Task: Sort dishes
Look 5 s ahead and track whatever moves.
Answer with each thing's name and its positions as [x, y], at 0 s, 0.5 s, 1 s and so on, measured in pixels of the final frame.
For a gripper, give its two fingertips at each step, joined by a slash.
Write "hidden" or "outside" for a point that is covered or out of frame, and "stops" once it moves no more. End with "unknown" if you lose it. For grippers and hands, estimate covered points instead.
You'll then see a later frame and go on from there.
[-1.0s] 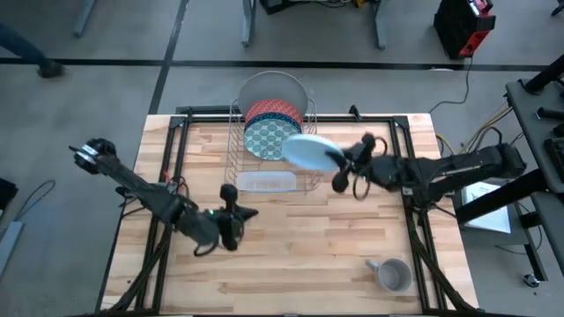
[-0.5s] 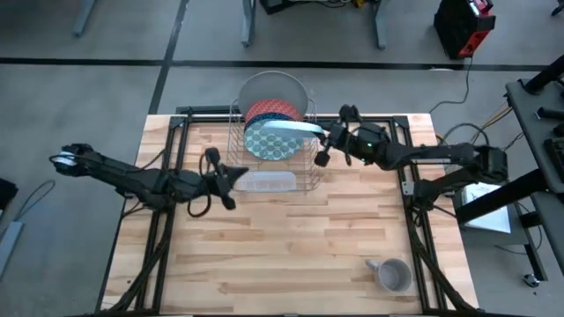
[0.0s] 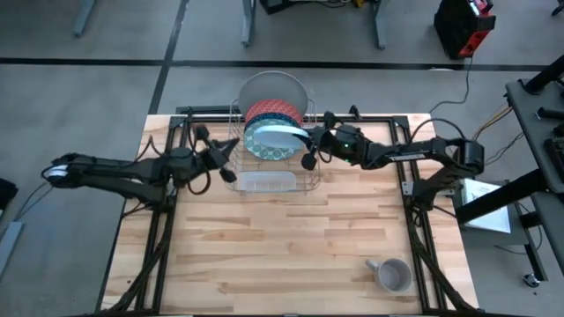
light blue plate: [281, 137] [278, 139] [277, 142] [275, 145] stops
left gripper: [239, 137]/[240, 139] [243, 126]/[244, 128] [254, 119]/[255, 121] [269, 119]/[270, 122] [274, 129]/[274, 131] [279, 139]/[279, 141] [269, 147]/[269, 148] [236, 152]/[236, 154] [212, 144]/[212, 146] [185, 119]/[187, 119] [164, 104]/[166, 104]
right gripper: [293, 134]/[295, 129] [290, 136]/[292, 131] [288, 139]/[291, 133] [288, 140]/[291, 133] [289, 139]/[292, 130] [289, 137]/[294, 127] [302, 144]/[306, 134] [334, 163]/[335, 157] [355, 179]/[355, 177] [357, 185]/[357, 183] [357, 185]/[357, 184]

